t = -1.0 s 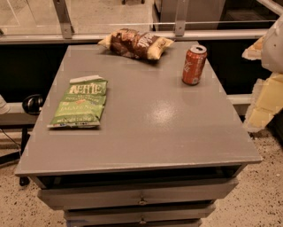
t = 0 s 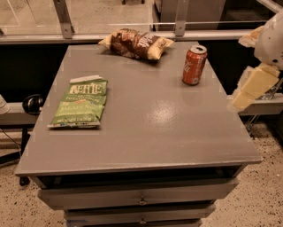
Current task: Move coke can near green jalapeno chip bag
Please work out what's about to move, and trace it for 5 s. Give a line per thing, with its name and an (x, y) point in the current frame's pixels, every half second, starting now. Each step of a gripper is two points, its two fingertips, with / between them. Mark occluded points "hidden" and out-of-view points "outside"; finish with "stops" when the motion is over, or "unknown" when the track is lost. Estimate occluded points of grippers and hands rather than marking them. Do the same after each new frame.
red coke can: (194, 65) (194, 65) (194, 65) (194, 65) (194, 65) (193, 65) (190, 63) (175, 61) (153, 68) (134, 81) (119, 86)
robot gripper with yellow fingers: (231, 108)/(240, 41) (215, 91)/(230, 35) (202, 85)/(220, 37) (196, 83)/(214, 40) (189, 80)/(208, 43) (183, 73)/(197, 47) (181, 63)/(190, 48) (166, 60)/(174, 45) (145, 70)/(151, 50) (125, 85)/(129, 61) (109, 92)/(113, 67)

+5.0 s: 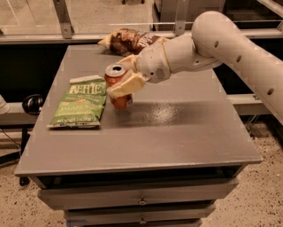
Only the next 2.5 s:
red coke can: (119, 86) (113, 90) (110, 92) (110, 92) (112, 92) (112, 92)
robot gripper with yellow fingers: (109, 92)/(113, 67) (102, 94)/(107, 69) (99, 96)/(104, 71) (101, 99)/(106, 68) (113, 104)/(114, 59) (138, 90)/(142, 46)

